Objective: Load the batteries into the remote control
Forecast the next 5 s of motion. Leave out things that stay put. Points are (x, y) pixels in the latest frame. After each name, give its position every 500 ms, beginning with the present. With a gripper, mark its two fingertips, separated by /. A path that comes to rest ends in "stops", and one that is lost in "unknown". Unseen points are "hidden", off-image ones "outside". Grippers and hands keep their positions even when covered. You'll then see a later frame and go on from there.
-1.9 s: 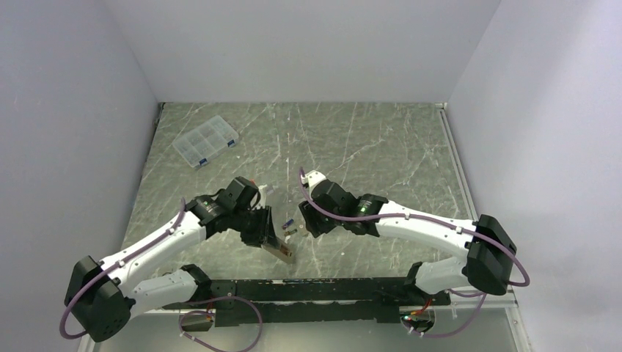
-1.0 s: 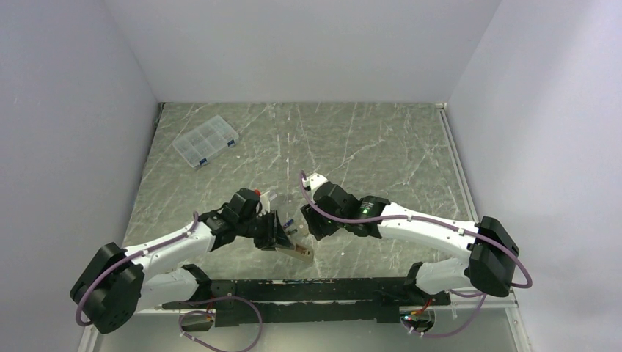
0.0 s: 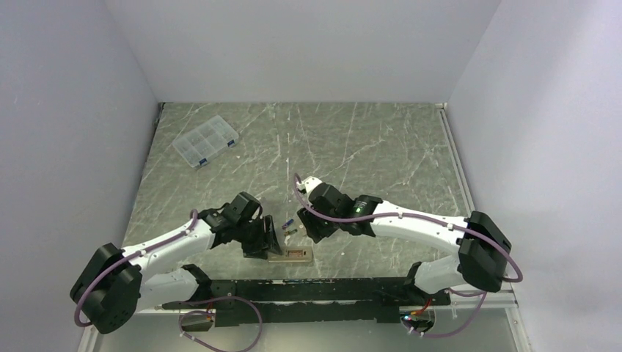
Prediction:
robot's left gripper: (267, 256)/(281, 252) (259, 246)/(275, 241) (251, 234)/(268, 230) (247, 233)/(265, 231) stops
robot's right gripper: (309, 234)/(322, 224) (297, 230)/(307, 217) (295, 232)/(299, 217) (292, 227)/(293, 213) (293, 228)/(292, 215) (290, 224)/(288, 214) (290, 226)/(288, 216) (290, 226)/(288, 218) (290, 226)/(289, 220) (289, 223)/(289, 222) (294, 224)/(294, 224)

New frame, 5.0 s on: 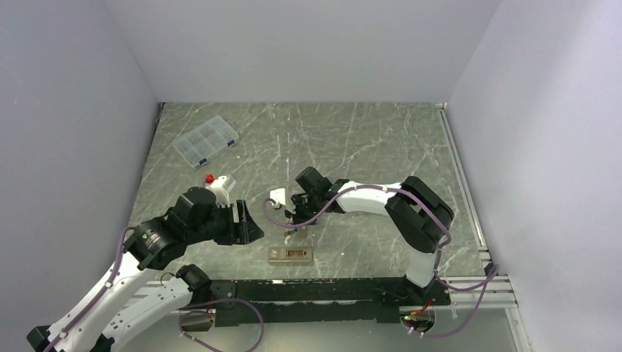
blue battery: (291, 218) (291, 219) (294, 227) hidden hidden (295, 253) hidden hidden (297, 254) stops
robot's left gripper: (245, 232)/(263, 232) (247, 237)/(264, 235) (252, 240)/(269, 237) (256, 251)/(271, 247) (256, 253)/(271, 248) (257, 253)/(272, 248) (257, 253)/(272, 248) (257, 254)/(272, 249) (260, 252)/(275, 248) (264, 252)/(276, 249) (266, 254)/(277, 251)
robot's right gripper: (294, 225)/(294, 224) (295, 221)/(295, 220) (300, 236)/(300, 235) (305, 252)/(306, 252) (302, 254)/(302, 253) (301, 256)/(302, 255) (300, 258)/(301, 255) (299, 258)/(300, 253) (298, 246)/(300, 240) (305, 247)/(309, 243) (300, 250)/(306, 247)

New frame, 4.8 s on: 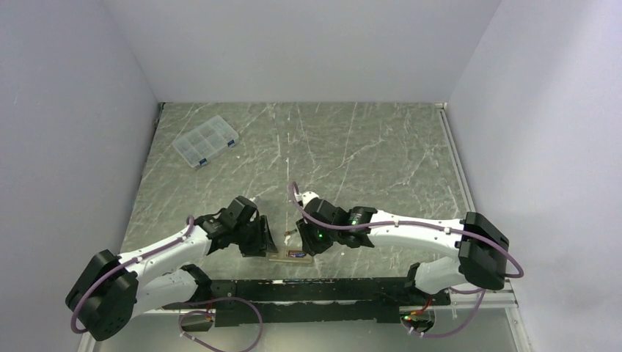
robot's left gripper: (265, 253)/(276, 250) (268, 254)/(277, 252) (269, 254)/(277, 252) (269, 254)/(276, 252) (269, 254)/(276, 252) (270, 254)/(276, 252) (270, 254)/(276, 252) (266, 253)/(275, 250) (268, 262)/(280, 257) (272, 269)/(283, 262) (278, 261)/(289, 254)
robot's right gripper: (303, 250)/(309, 247) (300, 252)/(305, 250) (301, 253)/(305, 252) (300, 254)/(303, 253) (301, 256)/(302, 255) (295, 257)/(295, 257) (300, 258)/(301, 258) (304, 251)/(309, 248) (317, 248)/(319, 246) (316, 244)/(317, 243) (313, 249)/(313, 248)

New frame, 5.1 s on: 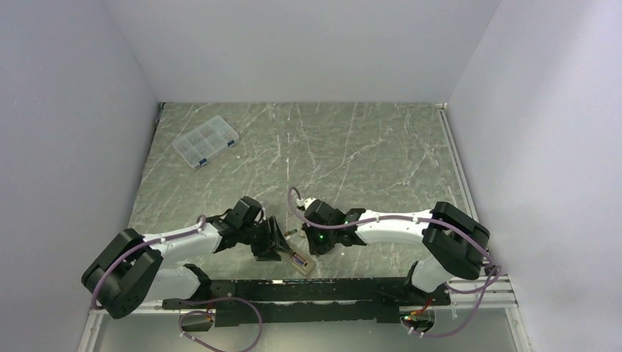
robot's left gripper: (280, 258)/(291, 251) (289, 249)/(298, 244) (294, 246)/(303, 242) (280, 235)/(292, 233) (262, 239)/(276, 236) (255, 249)/(269, 245) (256, 253)/(270, 249) (259, 253)/(273, 250) stops
robot's right gripper: (311, 252)/(311, 252) (308, 265)/(308, 265) (307, 265)/(307, 265) (303, 249)/(310, 245) (295, 230)/(303, 223) (287, 230)/(296, 224) (286, 238)/(299, 235) (282, 231)/(296, 233) (283, 231)/(295, 234) (284, 226)/(293, 228) (286, 226)/(291, 227)

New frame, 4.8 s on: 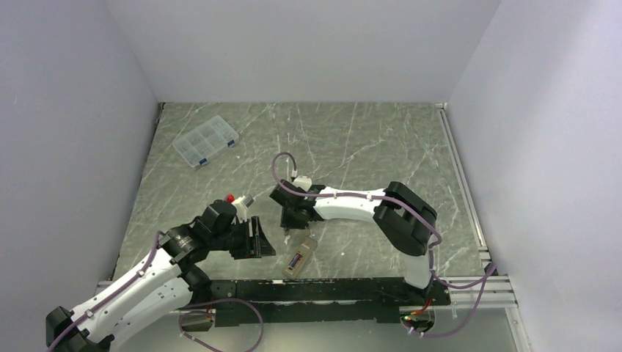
robot's left gripper: (262, 254)/(275, 251) (262, 254)/(275, 251) (262, 255)/(274, 252) (264, 265)/(277, 259) (275, 269)/(287, 261) (280, 273)/(292, 264) (281, 275)/(294, 265) (283, 274)/(295, 264) (283, 267)/(296, 259) (281, 251)/(295, 244) (274, 247)/(288, 241)
robot's right gripper: (285, 226)/(291, 226) (284, 227)/(288, 227) (286, 227)/(286, 227) (290, 232)/(291, 232) (302, 226)/(303, 226) (309, 226)/(309, 225) (315, 233)/(316, 233) (316, 238)/(317, 238) (315, 252)/(315, 252) stops

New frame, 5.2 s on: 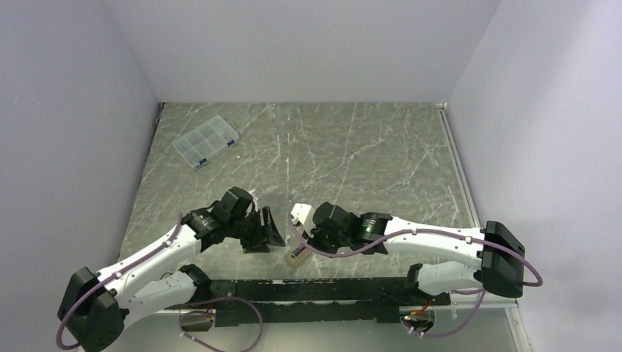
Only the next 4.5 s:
robot's left gripper: (269, 249)/(284, 243) (263, 251)/(278, 246) (261, 253)/(276, 248) (258, 257)/(274, 253) (257, 258)/(273, 254) (256, 260)/(272, 256) (257, 259)/(273, 254) (261, 256)/(277, 251) (267, 260)/(281, 254) (274, 261)/(288, 254)
robot's right gripper: (314, 247)/(314, 247) (307, 247)/(306, 246) (308, 249)/(307, 249) (305, 248)/(305, 248) (305, 249)/(304, 247) (305, 252)/(303, 248) (301, 250)/(298, 246) (301, 236)/(301, 232) (308, 229)/(310, 225) (309, 241)/(313, 238)

